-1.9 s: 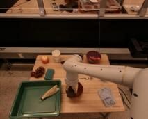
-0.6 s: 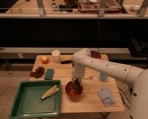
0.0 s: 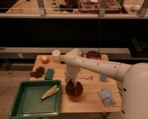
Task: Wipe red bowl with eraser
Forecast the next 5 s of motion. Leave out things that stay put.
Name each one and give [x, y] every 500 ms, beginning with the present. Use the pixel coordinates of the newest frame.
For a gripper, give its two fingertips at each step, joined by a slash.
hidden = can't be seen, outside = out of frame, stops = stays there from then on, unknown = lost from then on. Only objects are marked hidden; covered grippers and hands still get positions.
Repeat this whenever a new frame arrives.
dark eraser: [70, 86] [70, 89] [77, 90] [79, 87] [73, 87] [69, 89] [73, 93] [78, 92] [80, 88] [79, 85] [75, 84]
robot's right gripper: [69, 83]/[69, 83] [69, 88]/[68, 87] [76, 88]/[75, 88] [79, 85]/[78, 84] [70, 84]/[69, 83] [68, 86]/[67, 86] [72, 91]/[71, 91] [76, 91]/[75, 90] [81, 86]/[80, 85] [79, 82]/[78, 82] [75, 81]/[74, 81]

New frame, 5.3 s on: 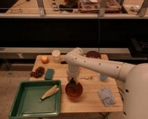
dark eraser: [72, 83] [70, 85] [68, 87] [68, 91] [71, 95] [74, 97] [78, 93] [77, 88] [72, 85] [74, 87] [76, 90]
robot's right gripper: [71, 81]/[71, 81] [69, 82]/[68, 82] [67, 85]/[66, 85] [67, 89]/[66, 89] [68, 94]/[67, 94] [74, 94]/[73, 94] [79, 90]/[78, 90] [77, 85]/[76, 85] [72, 83]/[71, 83] [67, 84]/[66, 84] [69, 90]/[68, 90]

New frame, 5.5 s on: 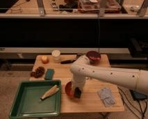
dark eraser: [77, 93] [78, 87] [74, 91] [69, 94] [78, 92] [80, 88] [72, 90] [64, 92] [73, 94] [79, 93] [75, 89]
robot's right gripper: [76, 90]/[75, 90] [78, 85]/[77, 84] [68, 84]/[67, 84] [69, 92]/[68, 92] [80, 90]/[79, 90] [79, 86]/[78, 86] [65, 85]/[64, 85] [61, 89]/[60, 89] [72, 92]/[71, 92] [80, 91]/[79, 91] [74, 86]/[73, 85]

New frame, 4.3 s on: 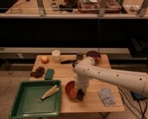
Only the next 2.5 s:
dark eraser: [80, 95] [78, 90] [70, 86] [69, 91] [75, 93] [76, 88]
robot's right gripper: [79, 92]/[78, 92] [77, 88]/[76, 88] [69, 84]/[68, 84] [69, 89]/[67, 89] [74, 92]/[73, 92] [78, 86]/[77, 86]

